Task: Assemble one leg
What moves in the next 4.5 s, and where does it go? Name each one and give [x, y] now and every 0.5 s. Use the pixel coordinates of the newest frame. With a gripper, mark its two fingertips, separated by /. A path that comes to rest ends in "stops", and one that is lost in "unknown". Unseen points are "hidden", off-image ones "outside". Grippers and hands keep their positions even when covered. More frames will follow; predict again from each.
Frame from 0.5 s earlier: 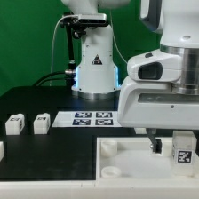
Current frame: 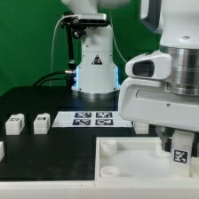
white table leg with tags: [182, 154] [181, 154] [181, 154] [181, 154] [181, 154] [181, 154] [173, 154] [178, 154] [183, 154] [182, 155]
white square tabletop: [146, 159] [146, 159] [146, 159] [146, 160] [146, 160] [146, 160] [141, 159] [142, 159] [148, 159] [147, 160]
gripper: [172, 151]/[191, 154] [174, 149]/[183, 158] [177, 148]/[176, 157] [176, 142]/[197, 160] [170, 143]/outside [151, 150]/[193, 154] [163, 150]/[182, 154] [173, 150]/[186, 157] [180, 149]/[180, 156] [181, 147]/[181, 158]

